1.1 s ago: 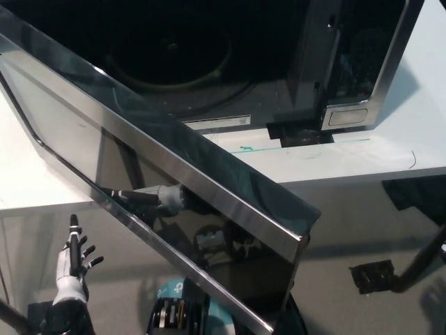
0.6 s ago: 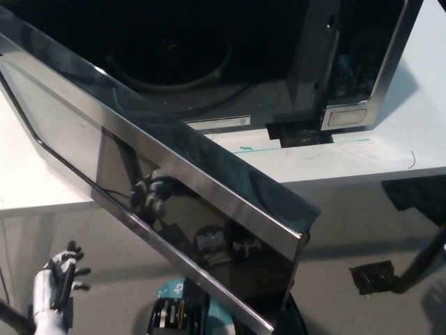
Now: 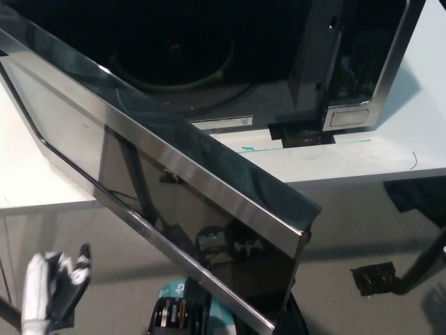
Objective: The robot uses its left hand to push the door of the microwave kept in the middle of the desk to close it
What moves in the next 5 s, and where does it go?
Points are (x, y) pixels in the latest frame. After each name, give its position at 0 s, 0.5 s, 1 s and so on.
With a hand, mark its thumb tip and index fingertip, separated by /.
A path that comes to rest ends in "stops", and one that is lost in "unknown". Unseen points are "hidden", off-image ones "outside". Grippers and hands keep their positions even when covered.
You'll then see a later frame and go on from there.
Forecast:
steel-framed black glass microwave door: (159, 168) (165, 159) (180, 134) (176, 93) (174, 70) (171, 69) (165, 71) stops
left robot hand: (86, 245)/(72, 269) (160, 214)/(130, 211) (222, 207)/(178, 180) (214, 140)/(169, 125) (203, 109)/(166, 90) (201, 138)/(157, 114) (184, 188)/(139, 169) (154, 236)/(127, 236) (122, 236)/(101, 265) (94, 210)/(102, 242) (80, 210)/(94, 229)

